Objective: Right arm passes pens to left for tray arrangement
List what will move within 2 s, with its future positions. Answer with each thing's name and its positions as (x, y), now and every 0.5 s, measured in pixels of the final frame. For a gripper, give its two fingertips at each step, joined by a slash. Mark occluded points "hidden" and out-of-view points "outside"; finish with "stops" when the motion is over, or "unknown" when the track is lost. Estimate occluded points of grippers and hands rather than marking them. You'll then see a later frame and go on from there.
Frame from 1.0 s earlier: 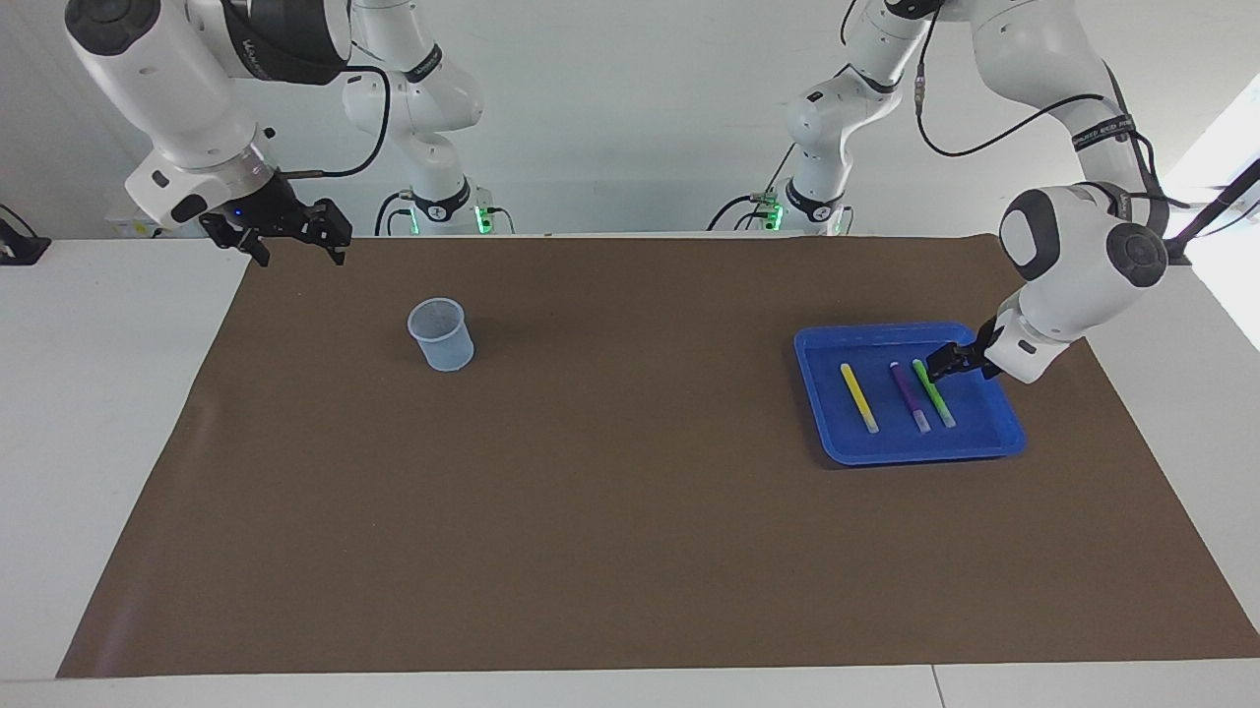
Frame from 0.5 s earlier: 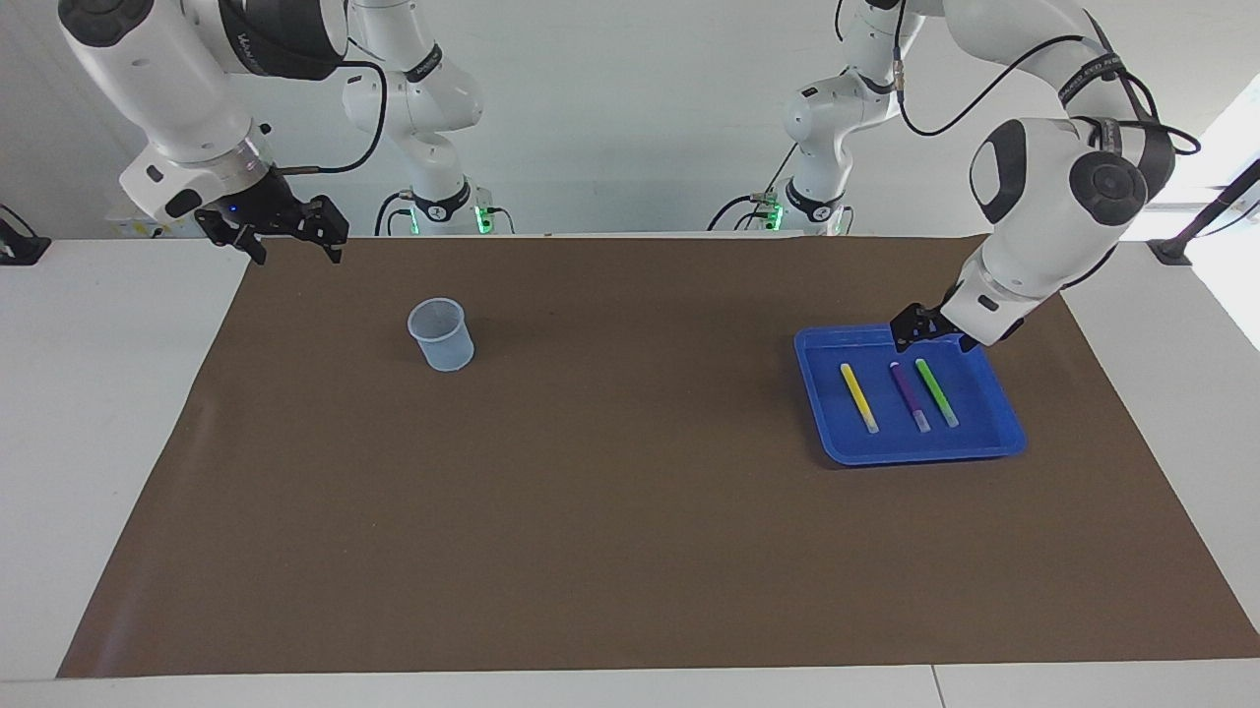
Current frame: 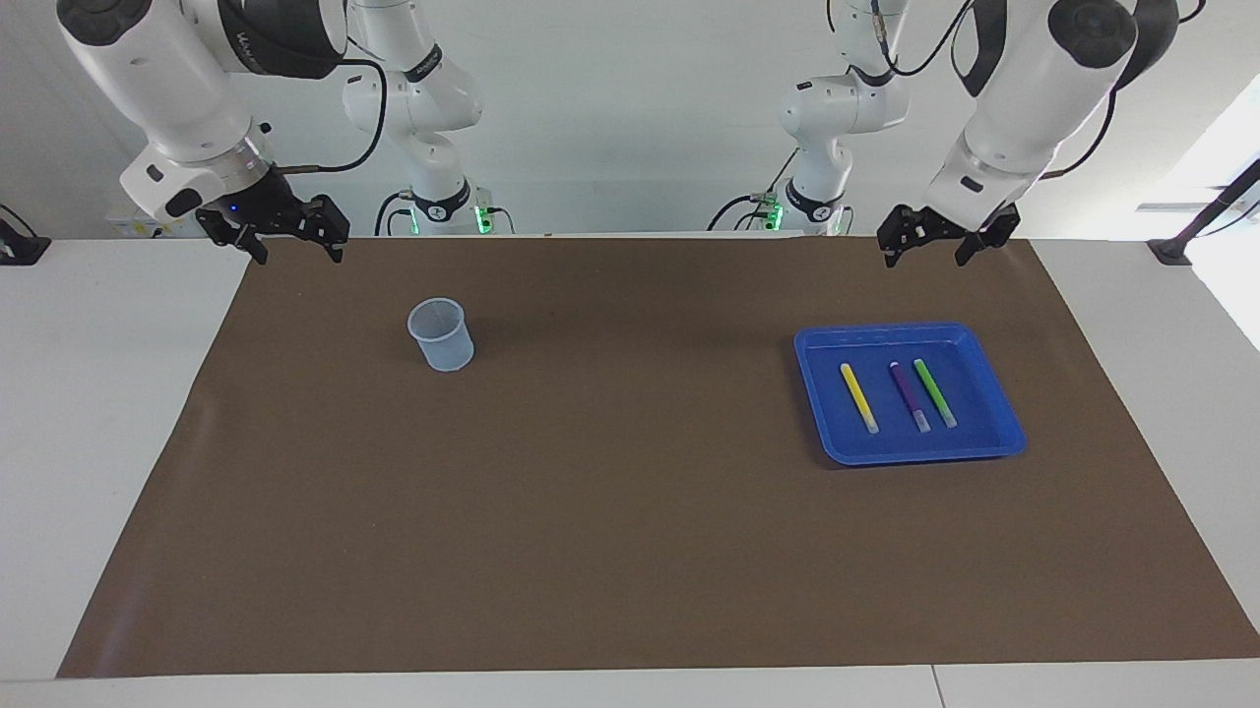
robot's left gripper: (893, 258)/(958, 256) (889, 247)/(955, 246) (898, 247)/(966, 247) (911, 250)/(978, 248) (919, 252)/(986, 249)

